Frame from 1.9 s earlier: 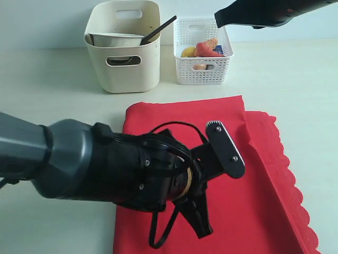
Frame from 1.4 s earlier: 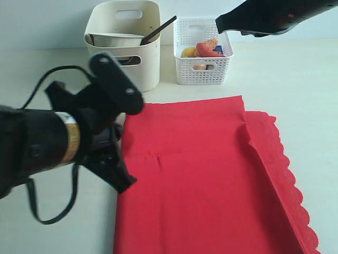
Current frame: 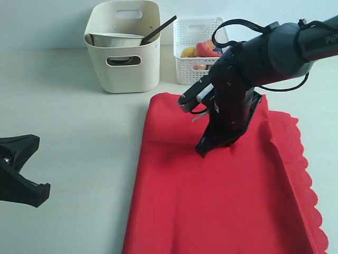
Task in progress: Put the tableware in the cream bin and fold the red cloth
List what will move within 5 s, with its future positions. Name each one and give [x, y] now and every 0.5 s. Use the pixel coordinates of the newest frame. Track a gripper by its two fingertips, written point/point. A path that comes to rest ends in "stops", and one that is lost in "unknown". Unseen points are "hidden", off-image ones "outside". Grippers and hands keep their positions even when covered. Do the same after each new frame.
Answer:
red scalloped cloth: [224, 194] [227, 193] [229, 192] [236, 189] [264, 176] [282, 166] [282, 137] [281, 131] [287, 118] [291, 107] [291, 104]
robot's left gripper: [86, 112]/[88, 113] [86, 112]/[88, 113] [86, 112]/[88, 113] [86, 111]/[87, 112] [85, 110]/[86, 111] [92, 118]/[93, 119] [94, 121]/[95, 122] [92, 118]/[93, 119] [91, 118]/[93, 119] [91, 118]/[92, 118] [87, 113]/[89, 114]
robot's right gripper: [225, 144]/[225, 144] [270, 130]/[270, 130] [203, 120]/[203, 120] [214, 154]/[214, 154] [277, 131]/[277, 131] [290, 122]/[290, 122] [280, 76]/[280, 76] [292, 76]/[292, 76] [286, 103]/[286, 103] [281, 68]/[281, 68] [296, 46]/[297, 46]

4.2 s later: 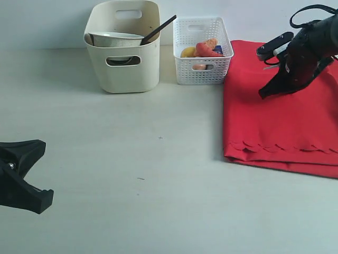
red scalloped cloth: [291, 109] [291, 106] [291, 102] [290, 93] [289, 87] stops
robot's left gripper: [91, 118]/[93, 119] [89, 115]/[90, 116] [87, 112]/[88, 113] [87, 112]/[88, 113] [86, 112]/[87, 112] [86, 112]/[87, 112] [86, 112]/[87, 112] [86, 112]/[87, 112] [74, 98]/[75, 99] outside outside
robot's right gripper: [288, 91]/[288, 90] [293, 53]/[293, 53] [286, 77]/[286, 77] [269, 81]/[269, 81] [274, 69]/[274, 69] [294, 48]/[294, 48] [293, 23]/[294, 23] outside stops

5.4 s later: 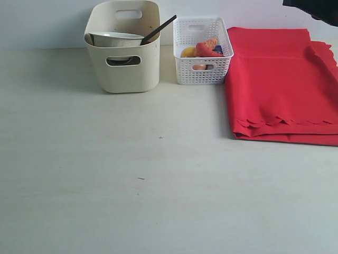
robot's right gripper: outside outside outside outside outside outside outside outside [314, 27]/[315, 27] outside outside

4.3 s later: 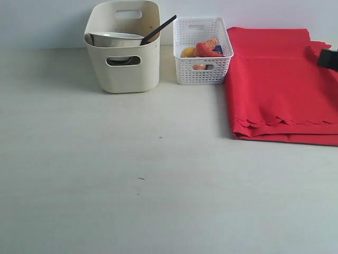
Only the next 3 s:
robot's right gripper: [337, 56]/[337, 56] outside outside outside outside stops

